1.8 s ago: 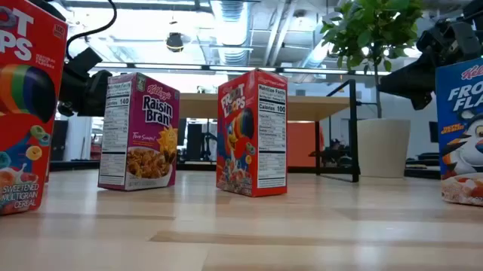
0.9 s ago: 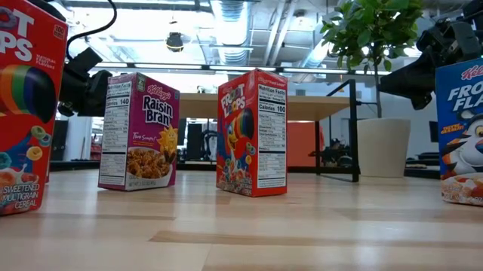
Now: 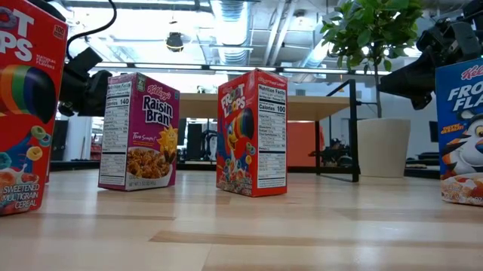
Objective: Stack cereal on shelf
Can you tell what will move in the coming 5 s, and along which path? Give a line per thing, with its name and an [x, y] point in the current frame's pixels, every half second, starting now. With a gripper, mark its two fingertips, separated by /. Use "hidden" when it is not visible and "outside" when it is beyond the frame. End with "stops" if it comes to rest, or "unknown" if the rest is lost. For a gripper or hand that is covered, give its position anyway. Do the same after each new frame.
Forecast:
robot's left gripper: [123, 113]/[132, 111] [126, 114]/[135, 109] [127, 113]/[136, 107] [112, 52]/[116, 41] [102, 10]/outside [55, 21]/outside [36, 40]/outside [38, 63]/outside [29, 95]/outside [19, 96]/outside [9, 95]/outside

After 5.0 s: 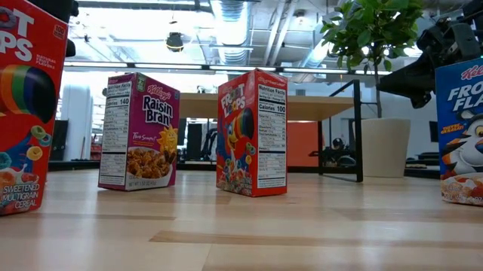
red Froot Loops box: hidden [119, 24] [168, 10] [228, 0] [255, 38] [264, 76] [262, 79] stops
robot's left gripper: [9, 95]/outside [68, 35]/[48, 19] outside outside [252, 24]/[252, 22] [254, 70]/[253, 69] [256, 65]/[254, 64] [260, 62]/[258, 62] [239, 26]/[237, 22] [228, 51]/[228, 50] [239, 83]/[239, 83]

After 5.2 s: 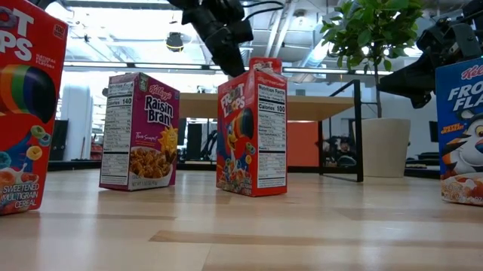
red Froot Loops box: [266, 81] [276, 80] [287, 81] stops
robot's left gripper: [247, 81]/[247, 81] [257, 76]/[257, 76] [264, 88]/[264, 88] [268, 83]/[268, 83] [258, 84]/[258, 84] [262, 80]/[262, 80] [265, 77]/[265, 77] [272, 79]/[272, 79] [275, 83]/[275, 83] [275, 83]/[275, 83] [270, 87]/[270, 87]
robot's right gripper: [380, 86]/[377, 92] [380, 86]/[377, 92] [380, 85]/[377, 92] [378, 75]/[375, 82] [362, 55]/[362, 55] [322, 74]/[322, 74] [309, 83]/[309, 83] [311, 83]/[311, 83] [307, 83]/[307, 82] [304, 83]/[304, 82] [307, 79]/[307, 78]

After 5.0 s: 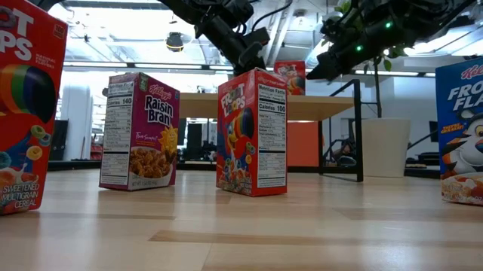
red Froot Loops box: [252, 133] [252, 133] [252, 133] [252, 133] [252, 133] [253, 133] [253, 133] [251, 132] [268, 75] [278, 29] [272, 57]
robot's left gripper: [270, 87]/[270, 87] [243, 60]/[242, 56] outside [265, 34]/[227, 23] [274, 78]/[236, 73] [267, 102]/[228, 98] [268, 102]/[232, 99] [256, 103]/[233, 100] [266, 55]/[251, 46] [271, 12]/[266, 7] [262, 43]/[261, 40]
robot's right gripper: [307, 79]/[307, 78] [334, 39]/[338, 39] [357, 31]/[356, 36] [355, 40]/[353, 44] [355, 42]/[353, 45] [355, 42]/[354, 46] [356, 44]/[354, 47] [356, 44]/[354, 47] [356, 44]/[355, 48] [357, 52]/[358, 55] [356, 58]/[359, 60]

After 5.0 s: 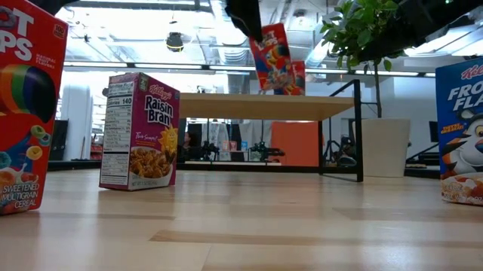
red Froot Loops box: [272, 57] [273, 67] [278, 71] [279, 74] [277, 75] [279, 75] [285, 75] [288, 75] [295, 75] [299, 75] [300, 75]
robot's left gripper: [262, 43]/[261, 40] [264, 56]/[264, 53] [268, 59]/[267, 56] [272, 57]/[272, 54] [255, 42]/[255, 43] [250, 69]/[250, 69] [265, 74]/[265, 74] [268, 72]/[268, 72] [272, 72]/[272, 72] [277, 72]/[277, 72] [258, 80]/[258, 80]
robot's right gripper: [356, 58]/[359, 60] [355, 56]/[358, 59] [355, 56]/[358, 59] [355, 56]/[358, 59] [356, 57]/[358, 60] [356, 57]/[358, 60] [357, 58]/[359, 61] [333, 43]/[337, 48] [310, 63]/[312, 64] [309, 70]/[311, 70] [310, 62]/[311, 63]

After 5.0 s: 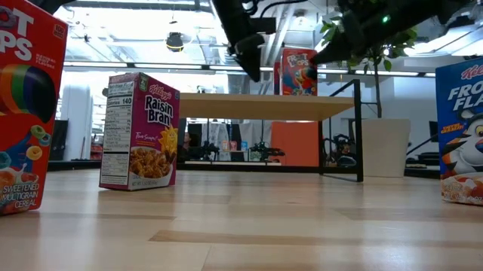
robot's left gripper: [258, 80]/[258, 80] [269, 76]/[269, 76] [274, 83]/[274, 83] [251, 68]/[251, 68] outside outside outside outside outside outside outside
robot's right gripper: [310, 62]/[311, 63] [313, 56]/[315, 57] [314, 61]/[315, 61] [337, 40]/[337, 42] [368, 54]/[367, 56] [360, 62]/[359, 64] [360, 79]/[354, 80] [357, 84]/[351, 85] [359, 81]/[351, 82] [362, 79]/[353, 81] [363, 78]/[354, 80]

